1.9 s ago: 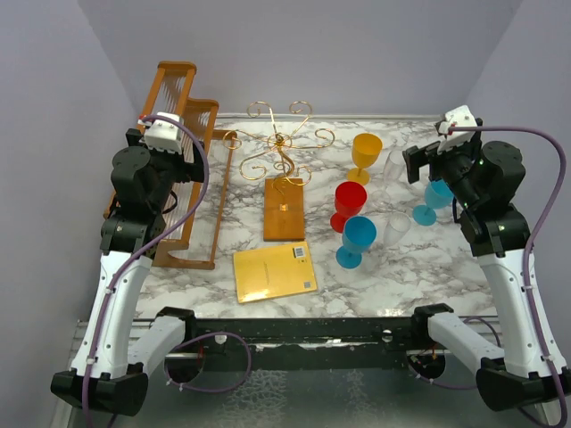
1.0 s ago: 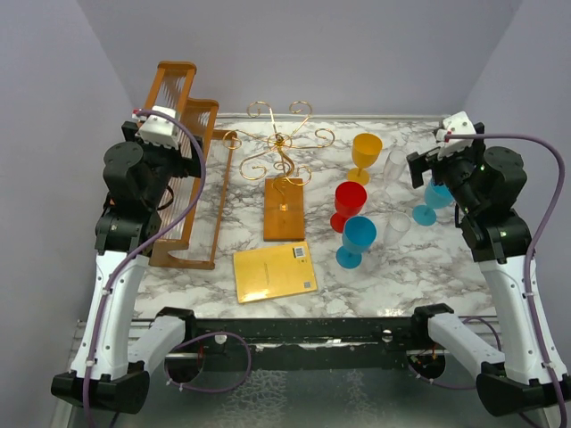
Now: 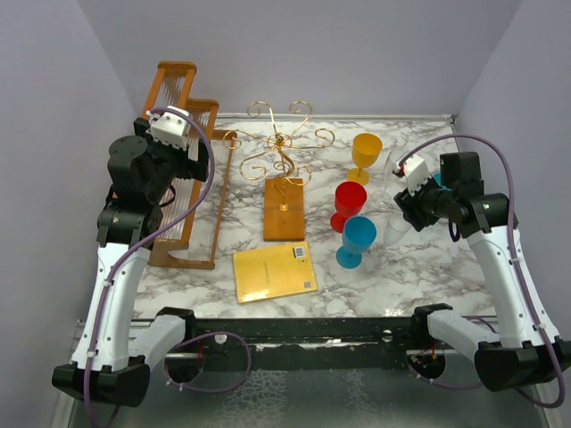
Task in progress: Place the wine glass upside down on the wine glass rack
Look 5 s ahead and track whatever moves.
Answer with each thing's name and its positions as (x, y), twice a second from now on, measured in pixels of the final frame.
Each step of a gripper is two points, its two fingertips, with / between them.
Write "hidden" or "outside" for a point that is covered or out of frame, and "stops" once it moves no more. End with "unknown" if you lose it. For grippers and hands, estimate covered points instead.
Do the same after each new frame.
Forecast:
clear ribbed wine glass: (393, 235) (393, 233) (398, 220) (405, 180) (389, 133) (371, 96) (345, 96) (342, 102) (336, 107) (321, 105) (256, 81)
robot's left gripper: (171, 135)/(210, 149) (173, 135)/(211, 149) (175, 134)/(213, 148) (173, 120)/(212, 133) (198, 105)/(233, 119) (236, 99)/(263, 109) (275, 100)/(288, 107) (283, 102)/(289, 105) (286, 102)/(287, 102) (270, 96)/(270, 96) (192, 75)/(193, 75)
robot's right gripper: (405, 217)/(418, 204) (402, 215)/(405, 212) (411, 208)/(412, 207) (427, 172)/(429, 171) (415, 114)/(417, 113) (405, 81)/(407, 80) (386, 85)/(387, 84) (383, 91)/(384, 89) (381, 93)/(382, 92) (378, 108)/(392, 87) (378, 125)/(405, 91)

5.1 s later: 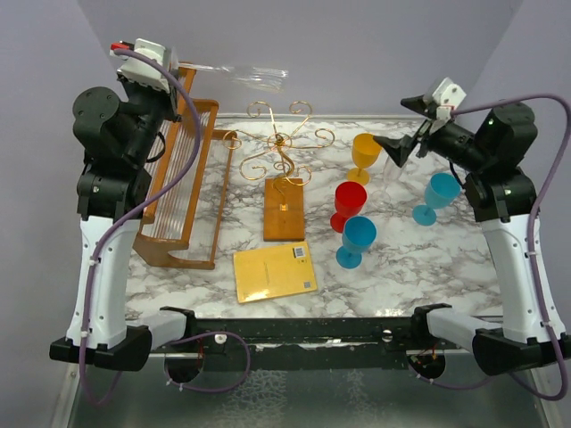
clear ribbed wine glass: (239, 75) (195, 68) (214, 103) (228, 125) (248, 137) (269, 144) (274, 135) (272, 128) (267, 130) (259, 134) (255, 139)
robot's left gripper: (176, 70)/(177, 70) (140, 58)/(141, 58) (188, 79)/(188, 80) (215, 94)/(216, 94) (241, 103)/(241, 104) (264, 108)/(264, 109) (260, 95)/(260, 96) (258, 95)/(258, 96) (253, 96)/(253, 96) (249, 105)/(249, 106) (253, 113)/(253, 116)
robot's right gripper: (375, 134)/(401, 101) (368, 163)/(390, 135) (368, 166)/(391, 138) stops

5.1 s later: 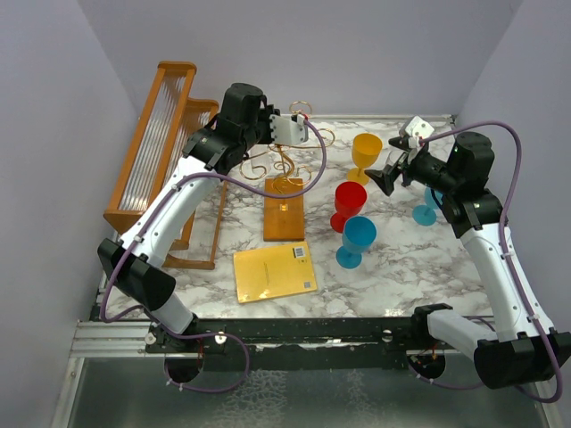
clear smooth wine glass: (392, 174) (392, 174) (392, 174) (392, 174) (392, 174) (392, 174) (392, 174) (392, 174) (404, 167) (419, 127) (419, 91)
robot's left gripper: (254, 114)/(254, 117) (256, 111)/(257, 123) (253, 101)/(258, 125) (249, 101)/(263, 142) (242, 103)/(262, 143) (243, 107)/(263, 147) (243, 108)/(263, 148) (244, 111)/(264, 150) (244, 110)/(266, 148) (241, 108)/(269, 142) (250, 103)/(281, 125)
robot's right gripper: (366, 170)/(388, 141) (366, 170)/(388, 142) (370, 169)/(394, 142) (390, 153)/(415, 138) (397, 157)/(412, 150) (399, 159)/(409, 154) (401, 157)/(406, 155) (405, 156)/(407, 155) (412, 154)/(413, 154) (430, 121)/(431, 120) (449, 72)/(451, 71)

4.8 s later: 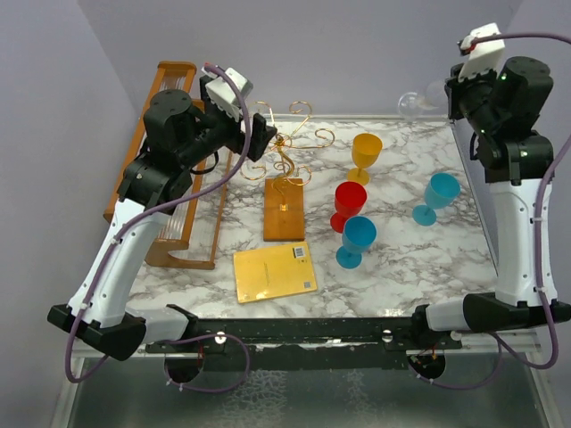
clear smooth wine glass: (430, 98) (400, 79) (378, 86) (374, 94) (372, 99) (351, 97) (289, 80) (221, 92) (187, 128) (217, 172) (239, 172)
robot's left gripper: (245, 104)/(277, 129) (273, 100)/(299, 114) (298, 93)/(316, 101) (312, 100)/(318, 104) (317, 104)/(318, 105) (299, 96)/(299, 96) (229, 72)/(230, 73) (138, 66)/(139, 67) (141, 111)/(142, 113) (187, 133)/(188, 134) (219, 132)/(219, 133)
robot's right gripper: (446, 85)/(448, 85) (433, 66)/(435, 65) (423, 71)/(425, 70) (416, 80)/(418, 79) (415, 83)/(417, 82) (410, 90)/(417, 83) (403, 106)/(436, 78) (377, 168)/(402, 141) (374, 179)/(396, 151) stops

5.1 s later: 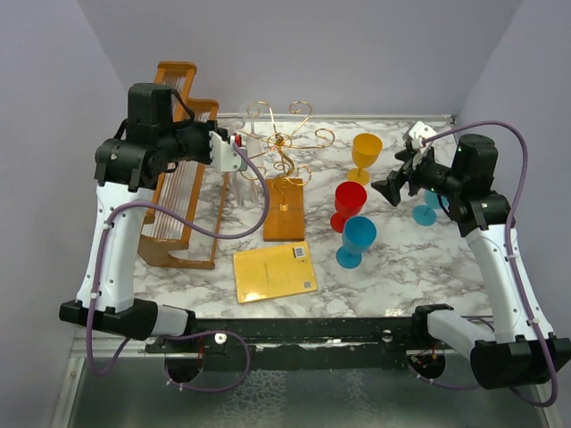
clear smooth wine glass: (244, 172) (257, 164) (247, 153) (244, 158) (241, 164) (249, 175) (245, 176) (241, 175) (235, 171) stops
robot's left gripper: (226, 132)/(226, 133) (244, 126)/(244, 128) (233, 119)/(233, 121) (225, 123)/(225, 124) (224, 128)/(224, 129) (232, 135)/(232, 136) (235, 140)/(235, 144) (236, 141)/(236, 149) (234, 143)/(235, 156) (231, 133)/(236, 157) (212, 101)/(240, 135)
robot's right gripper: (372, 183)/(395, 155) (372, 183)/(395, 156) (372, 183)/(395, 156) (372, 183)/(395, 156) (372, 183)/(395, 156) (372, 183)/(395, 156) (372, 183)/(395, 156) (373, 183)/(395, 156) (375, 182)/(398, 155) (390, 177)/(419, 156) (429, 173)/(465, 164)

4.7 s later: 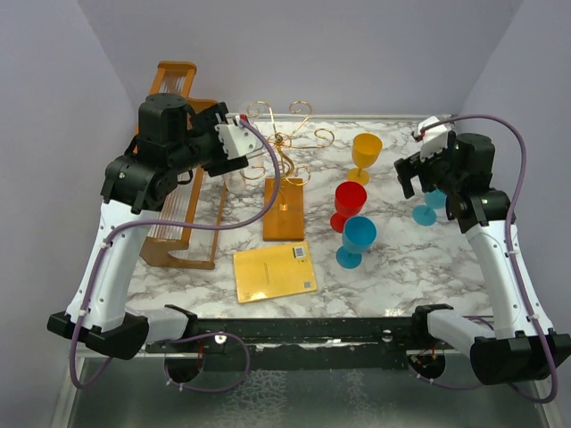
teal plastic goblet: (435, 198) (435, 198) (435, 198) (436, 196) (441, 179) (439, 115) (402, 86) (377, 79) (367, 83) (365, 87) (364, 91)
robot's left gripper: (227, 122)/(239, 151) (205, 94)/(238, 125) (205, 95)/(239, 124) (209, 94)/(242, 123) (210, 89)/(244, 118) (218, 69)/(255, 89) (250, 71)/(282, 85) (289, 78)/(309, 83) (313, 88)/(323, 90) (319, 91)/(323, 92) (325, 95)/(325, 95)
robot's right gripper: (399, 176)/(432, 158) (448, 174)/(484, 172) (451, 180)/(469, 179) (451, 186)/(458, 186) (458, 172)/(459, 172) (471, 98)/(473, 98) (419, 70)/(420, 69) (398, 62)/(400, 62) (395, 66)/(396, 65) (392, 71)/(393, 70) (391, 74)/(392, 73)

